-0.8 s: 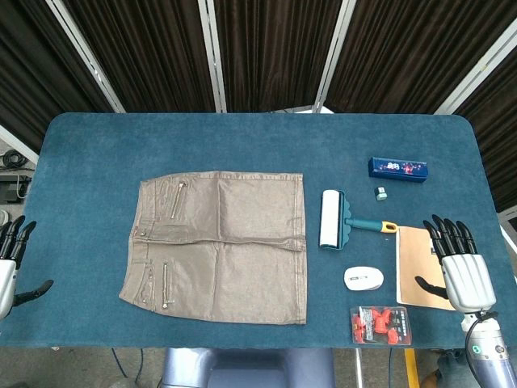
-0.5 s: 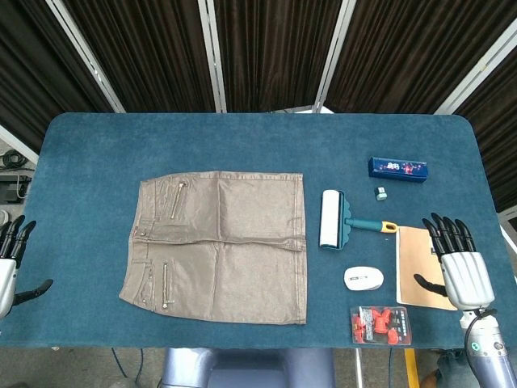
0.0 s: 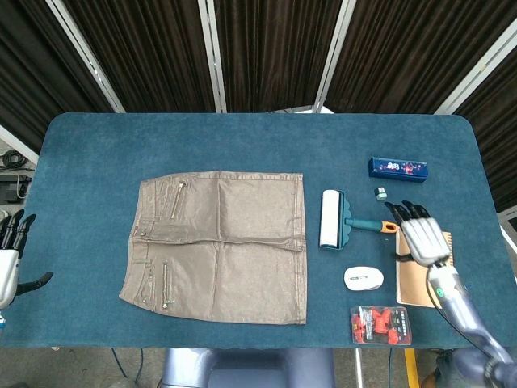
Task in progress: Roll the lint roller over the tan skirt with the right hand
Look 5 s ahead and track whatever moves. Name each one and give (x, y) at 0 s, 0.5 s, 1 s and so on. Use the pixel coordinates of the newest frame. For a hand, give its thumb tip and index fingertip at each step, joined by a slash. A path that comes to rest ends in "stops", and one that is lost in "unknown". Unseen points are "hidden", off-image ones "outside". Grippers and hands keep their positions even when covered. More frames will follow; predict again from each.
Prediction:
teal lint roller: (349, 221) (349, 221) (349, 221) (347, 219) (327, 217) (287, 232) (254, 256) (271, 248) (295, 231) (269, 256) (255, 270)
right robot hand: (392, 255)/(385, 203) (366, 236)/(358, 204) (358, 232)/(352, 207) (356, 230)/(350, 209) (340, 228)/(330, 207) (299, 237)/(289, 220) (262, 254)/(252, 243) (276, 246)/(268, 236) (299, 230)/(291, 219) (273, 254)/(265, 245) (259, 266)/(251, 259)

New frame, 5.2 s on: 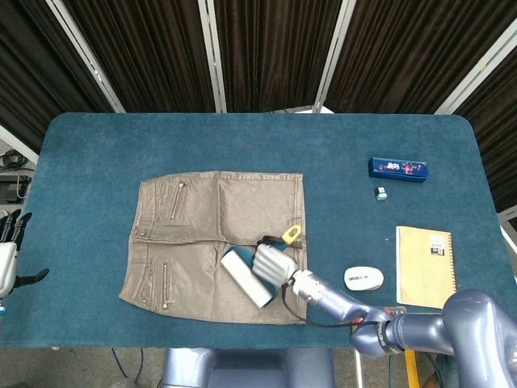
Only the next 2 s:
teal lint roller: (258, 268) (308, 226) (344, 209) (354, 211) (354, 211)
left robot hand: (48, 270)/(31, 213) (51, 270)/(35, 213) (51, 270)/(35, 213) (53, 272)/(36, 214) (58, 278)/(44, 218)
right robot hand: (262, 264)/(254, 255) (312, 226)/(304, 216) (350, 215)/(340, 203) (356, 217)/(346, 184) (385, 242)/(363, 192)

